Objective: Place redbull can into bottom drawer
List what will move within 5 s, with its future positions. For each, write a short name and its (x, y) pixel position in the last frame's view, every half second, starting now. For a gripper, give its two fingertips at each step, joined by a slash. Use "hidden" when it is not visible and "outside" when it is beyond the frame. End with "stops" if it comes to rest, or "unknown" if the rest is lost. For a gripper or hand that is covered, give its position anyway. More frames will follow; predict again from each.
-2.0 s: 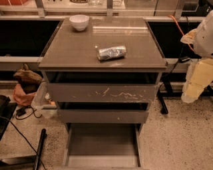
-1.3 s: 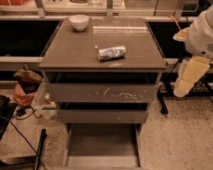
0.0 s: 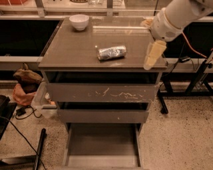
silver Red Bull can: (112, 53) (112, 53) (112, 53) (112, 53) (112, 53) (112, 53) (111, 53) (114, 50) (113, 52) (111, 59) (108, 75)
robot gripper with yellow fingers: (147, 68)/(141, 24) (132, 65)/(124, 26) (123, 65)/(115, 30) (124, 67)/(115, 35) (122, 67)/(113, 38) (119, 64)/(113, 43) (115, 59)/(113, 47) (119, 57)/(116, 44) (118, 59)/(116, 45) (116, 67)/(114, 52) (113, 83)/(111, 68)

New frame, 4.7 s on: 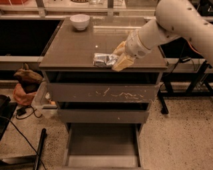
silver Red Bull can: (110, 61) (106, 82) (105, 89) (97, 109) (94, 118) (92, 123) (86, 135) (83, 144) (85, 145) (91, 147) (104, 150)
robot gripper with yellow fingers: (115, 69)/(113, 54) (112, 90)/(110, 75) (111, 98)/(109, 83) (102, 117)/(101, 103) (98, 126)/(98, 112) (95, 131)/(96, 118) (89, 142)/(91, 130) (85, 151)/(86, 139) (87, 152)/(89, 141) (93, 154)/(96, 144) (104, 159)/(110, 149)

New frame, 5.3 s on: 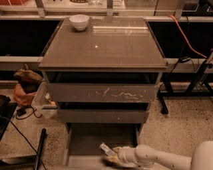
silver Red Bull can: (108, 150) (108, 148) (104, 146) (102, 150) (100, 153) (100, 153) (101, 152) (102, 152) (101, 155) (102, 154) (102, 154)
robot gripper with yellow fingers: (108, 158)/(113, 149) (108, 155)/(113, 147) (105, 152)/(110, 144) (103, 156)/(108, 147) (102, 159)/(105, 150) (102, 159)/(105, 150) (102, 157)/(106, 148) (101, 163)/(108, 145) (100, 165)/(109, 144) (106, 161)/(119, 139) (116, 153)/(137, 134)

